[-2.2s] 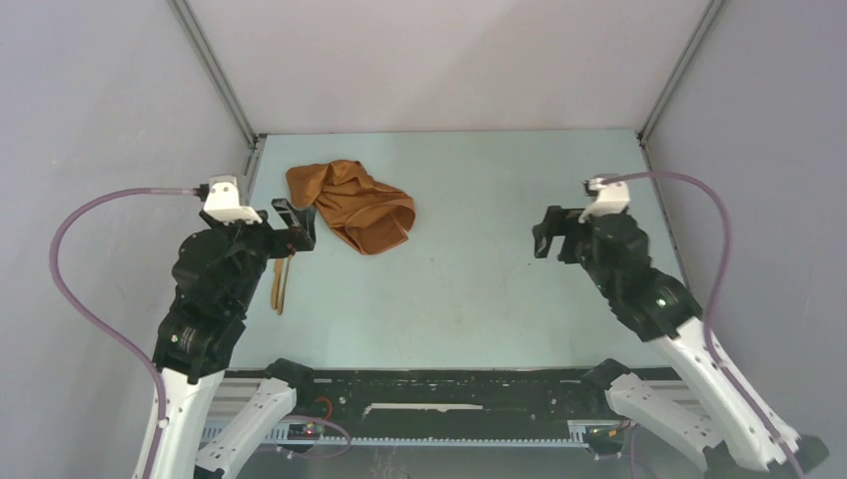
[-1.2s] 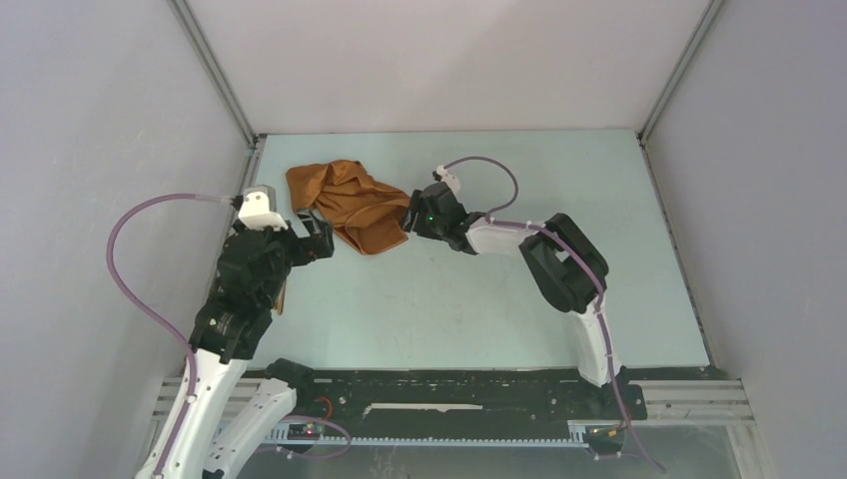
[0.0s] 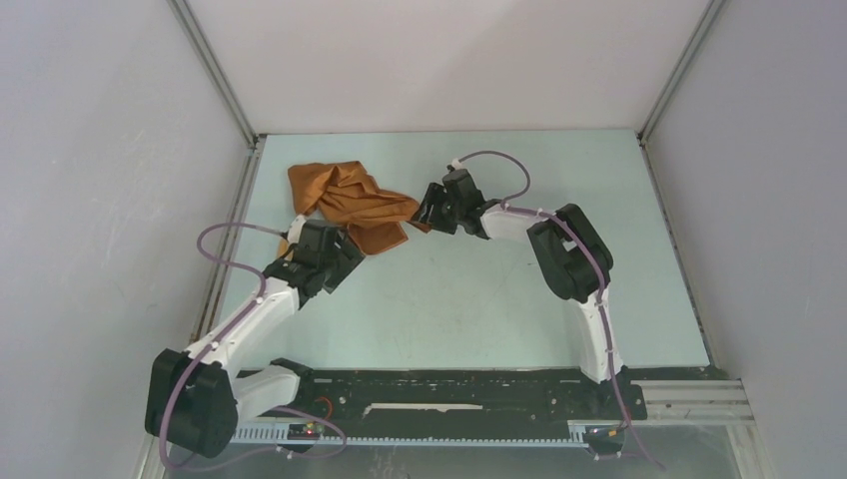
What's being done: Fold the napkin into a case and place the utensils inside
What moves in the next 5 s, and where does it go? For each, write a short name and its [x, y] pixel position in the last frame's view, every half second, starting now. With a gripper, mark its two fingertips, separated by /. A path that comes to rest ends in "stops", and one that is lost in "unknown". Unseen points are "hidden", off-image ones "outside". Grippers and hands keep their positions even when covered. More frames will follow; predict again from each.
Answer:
orange-brown cloth napkin: [356, 205] [365, 205] [368, 205] [369, 205] [369, 205] [388, 204] [402, 243] [425, 260] [461, 243] [453, 233] [453, 233]
robot's left gripper: [343, 275]/[361, 256] [346, 273]/[367, 256] [353, 271]/[374, 256] [353, 272]/[377, 254] [359, 260]/[374, 249] [357, 244]/[357, 244] [328, 190]/[328, 190] [371, 160]/[371, 160] [367, 167]/[385, 170] [363, 180]/[388, 176] [374, 182]/[390, 178]
robot's right gripper: [414, 220]/[430, 226] [430, 236]/[448, 235] [442, 243]/[463, 236] [443, 235]/[460, 230] [445, 232]/[445, 232] [460, 209]/[460, 209] [521, 190]/[521, 190] [556, 160]/[556, 160] [542, 188]/[563, 187] [515, 182]/[540, 189] [495, 227]/[514, 238]

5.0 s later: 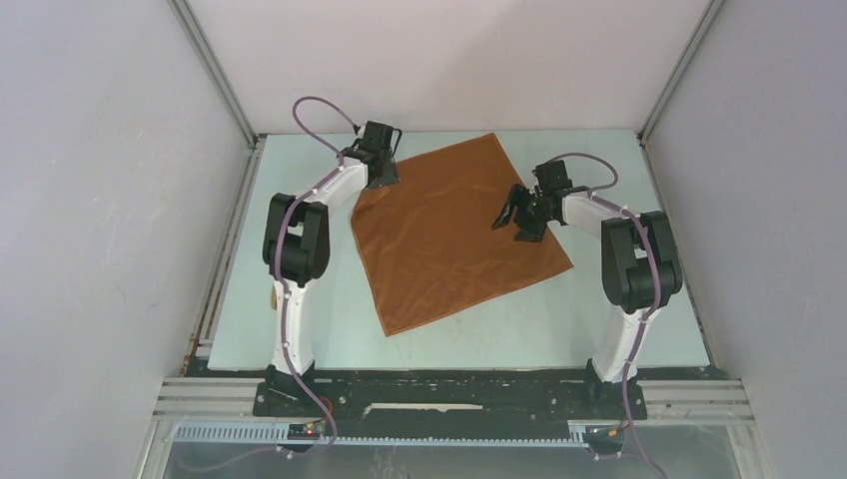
robot's left gripper: [375, 184]/[390, 180] [371, 186]/[385, 184] [362, 185]/[362, 185] [307, 183]/[332, 173] [372, 272]/[402, 261] [365, 332]/[394, 317] [351, 336]/[382, 313] [358, 339]/[385, 316] [384, 348]/[401, 330] [384, 345]/[400, 326] [384, 339]/[397, 323]
robot's right gripper: [494, 227]/[514, 238] [497, 232]/[516, 242] [498, 236]/[517, 245] [513, 245]/[535, 253] [573, 244]/[595, 261] [567, 258]/[585, 269] [561, 262]/[576, 269] [561, 263]/[561, 263] stops

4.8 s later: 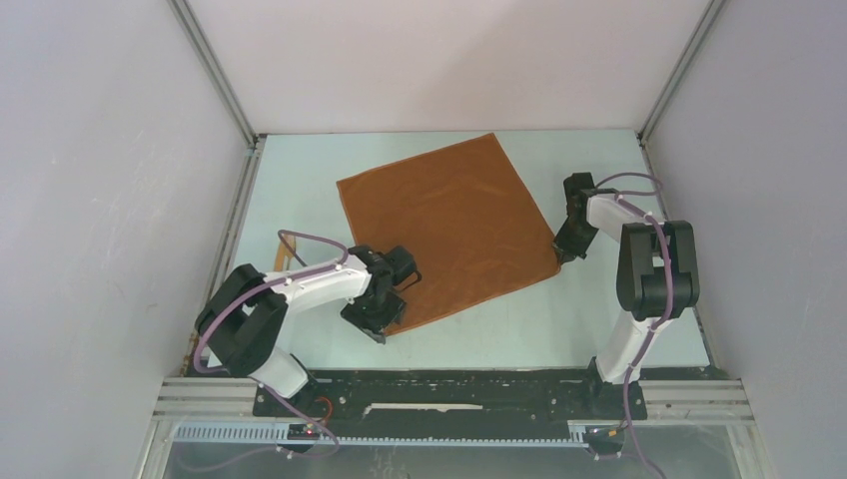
orange-brown cloth napkin: [450, 232] [450, 232] [450, 232] [443, 220] [469, 217] [476, 213] [480, 208] [484, 203] [481, 209] [480, 221] [480, 224]
robot's left gripper: [382, 341]/[396, 324] [387, 338]/[397, 324] [394, 324]/[394, 324] [374, 294]/[374, 294] [345, 196]/[345, 196] [334, 122]/[334, 122] [398, 147]/[398, 147] [411, 135]/[411, 135] [401, 169]/[401, 169] [396, 230]/[396, 230] [395, 240]/[395, 240]
robot's right gripper: [561, 263]/[561, 263] [561, 263]/[561, 263] [561, 263]/[561, 263] [556, 249]/[556, 249] [583, 185]/[583, 185] [623, 156]/[623, 156] [584, 170]/[584, 170] [571, 144]/[571, 144] [565, 184]/[565, 184] [562, 233]/[562, 233] [566, 249]/[566, 249]

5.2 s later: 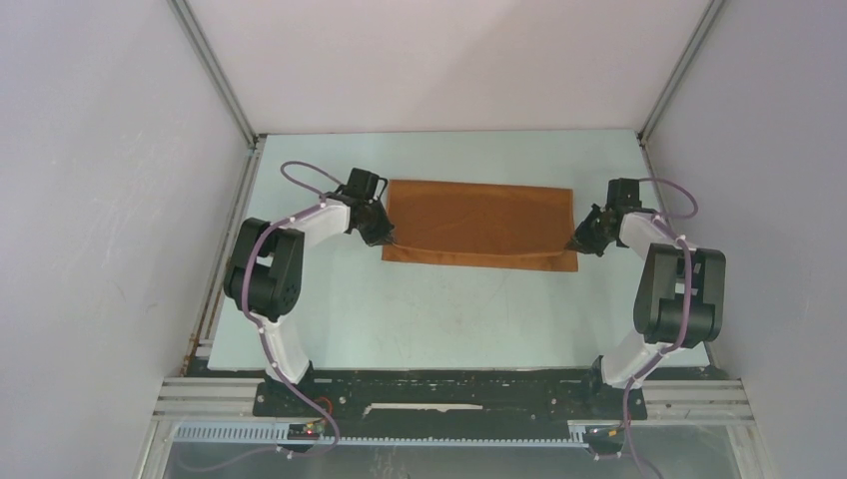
robot's left gripper: [394, 241]/[394, 241] [393, 247]/[393, 247] [393, 251]/[393, 251] [393, 255]/[393, 255] [394, 263]/[394, 263] [396, 264]/[396, 264] [395, 264]/[395, 264] [377, 259]/[389, 255] [399, 252]/[411, 247] [392, 256]/[406, 247] [411, 198]/[425, 179]
robot's right gripper: [569, 247]/[569, 247] [569, 257]/[569, 257] [569, 260]/[569, 260] [570, 260]/[570, 260] [571, 260]/[571, 260] [571, 261]/[571, 261] [571, 261]/[571, 261] [574, 254]/[589, 263] [547, 239]/[564, 252] [556, 245]/[578, 261] [518, 172]/[527, 192]

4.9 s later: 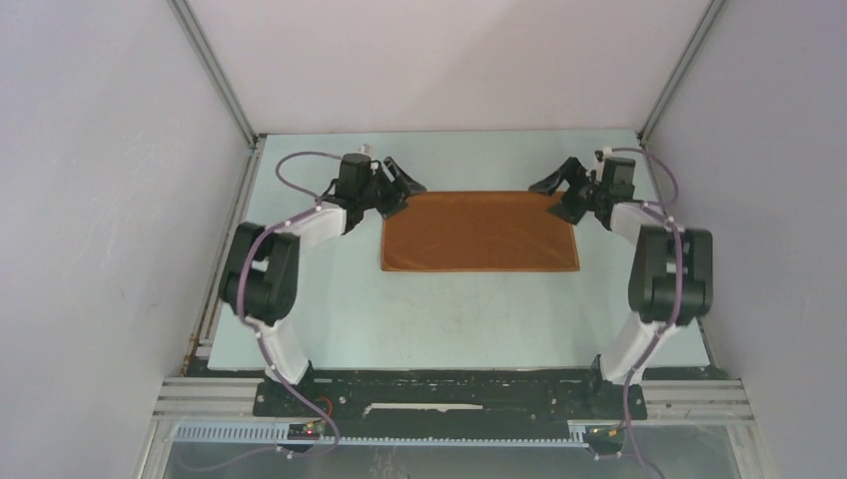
orange-brown cloth napkin: [479, 232] [479, 232] [479, 232] [487, 230] [500, 228] [500, 228] [500, 228] [501, 231] [511, 238] stops
robot's left gripper: [408, 204]/[423, 189] [407, 192]/[416, 168] [396, 187]/[403, 162] [388, 181]/[401, 157] [397, 174]/[419, 156] [447, 234]/[475, 227] [441, 237]/[467, 232] [446, 236]/[469, 233] [438, 229]/[459, 230] [442, 235]/[462, 236] [442, 239]/[463, 239]
robot's right gripper: [530, 189]/[546, 208] [526, 166]/[531, 187] [550, 172]/[553, 196] [573, 174]/[577, 200] [579, 189]/[598, 213] [586, 238]/[606, 259] [590, 256]/[600, 265] [592, 270]/[596, 273] [604, 295]/[604, 295] [602, 241]/[625, 260] [594, 258]/[614, 268]

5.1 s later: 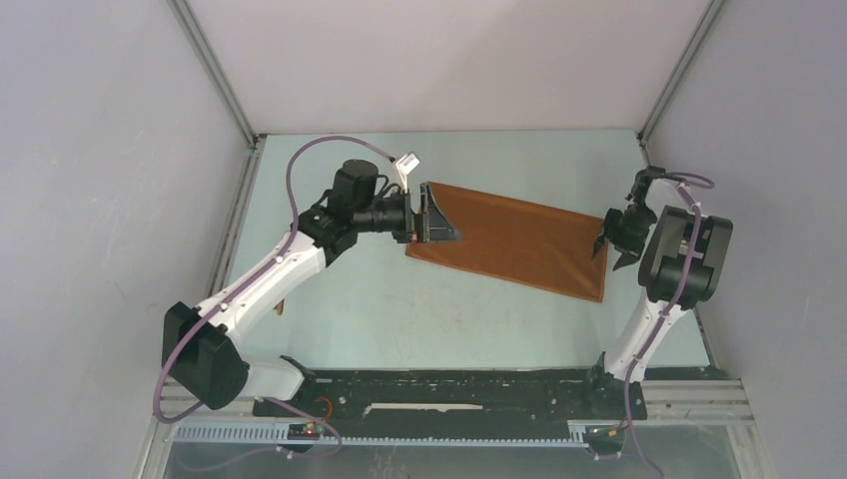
orange-brown cloth napkin: [511, 241] [511, 241] [511, 241] [513, 242] [537, 249] [531, 245] [509, 238] [494, 236] stops
robot's left gripper: [440, 237]/[461, 236] [434, 237]/[454, 233] [435, 234]/[454, 230] [435, 232]/[453, 228] [435, 237]/[453, 231] [435, 237]/[453, 231] [431, 234]/[450, 228] [428, 232]/[446, 225] [418, 228]/[436, 219] stops
robot's right gripper: [594, 259]/[613, 268] [590, 260]/[607, 268] [597, 264]/[604, 267] [599, 265]/[599, 265] [627, 276]/[627, 276] [611, 262]/[611, 262] [514, 224]/[514, 224] [472, 222]/[472, 222] [465, 225]/[465, 225] stops

